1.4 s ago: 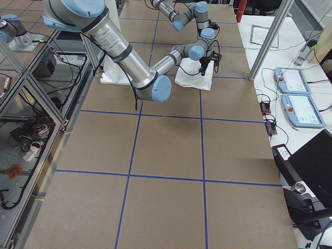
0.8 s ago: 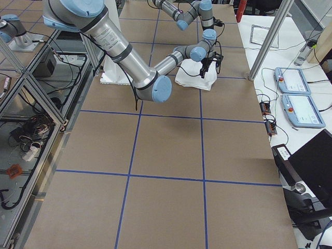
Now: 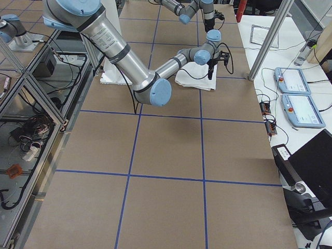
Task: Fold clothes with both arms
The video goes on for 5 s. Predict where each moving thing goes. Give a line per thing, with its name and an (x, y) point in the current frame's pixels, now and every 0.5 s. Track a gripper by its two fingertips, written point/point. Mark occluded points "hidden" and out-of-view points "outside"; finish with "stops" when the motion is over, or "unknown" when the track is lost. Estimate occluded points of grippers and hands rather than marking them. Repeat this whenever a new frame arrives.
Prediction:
robot's left gripper: (209, 37)/(213, 42) (204, 20)/(205, 25) (201, 3)/(199, 10) outside outside outside/(186, 1) outside/(184, 2) stops
robot's right gripper: (212, 71)/(211, 80) (226, 100)/(229, 111) (212, 133)/(217, 148) (193, 154)/(198, 171) (189, 155)/(194, 172) (182, 147)/(183, 165) (178, 150)/(177, 168) (178, 155)/(178, 173) (179, 155)/(179, 173) (179, 153)/(179, 171) (179, 152)/(179, 170)

